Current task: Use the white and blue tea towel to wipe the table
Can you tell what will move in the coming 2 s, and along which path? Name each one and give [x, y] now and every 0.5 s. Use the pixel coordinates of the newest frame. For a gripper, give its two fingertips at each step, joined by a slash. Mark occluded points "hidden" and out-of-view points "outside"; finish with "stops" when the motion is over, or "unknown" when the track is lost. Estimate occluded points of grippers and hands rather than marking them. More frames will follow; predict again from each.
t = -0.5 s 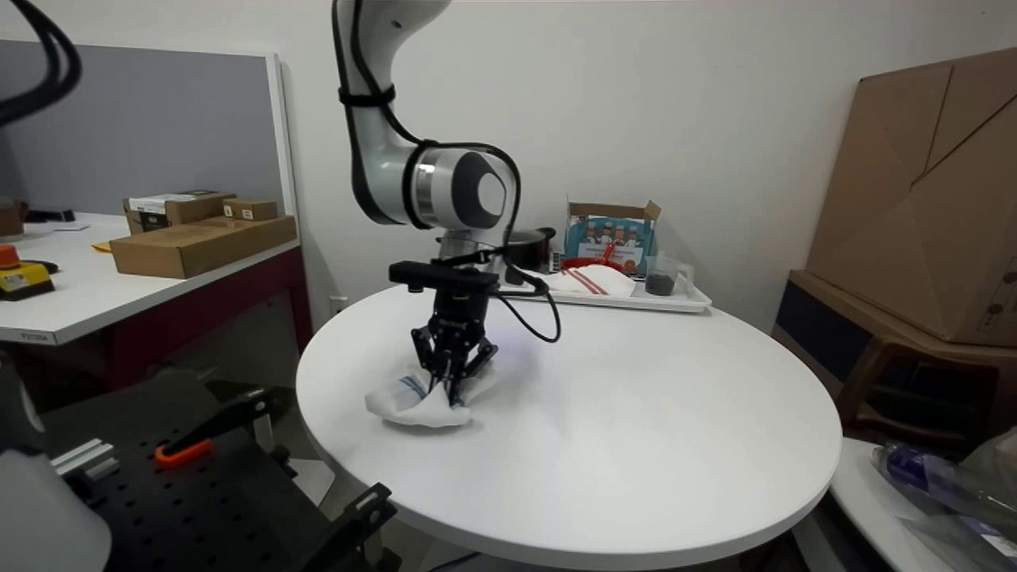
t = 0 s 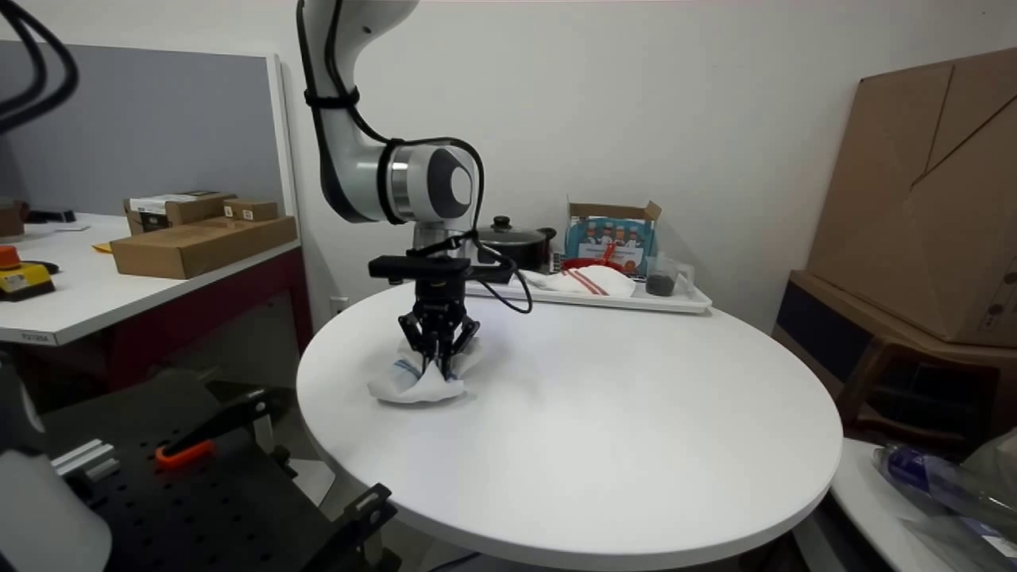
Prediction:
white and blue tea towel: [423, 373] [486, 366] [507, 369] stops
gripper: [443, 380]/[434, 379] [504, 372]/[495, 372] [553, 355]/[520, 350] [583, 285]/[529, 276] [574, 234]/[514, 228]

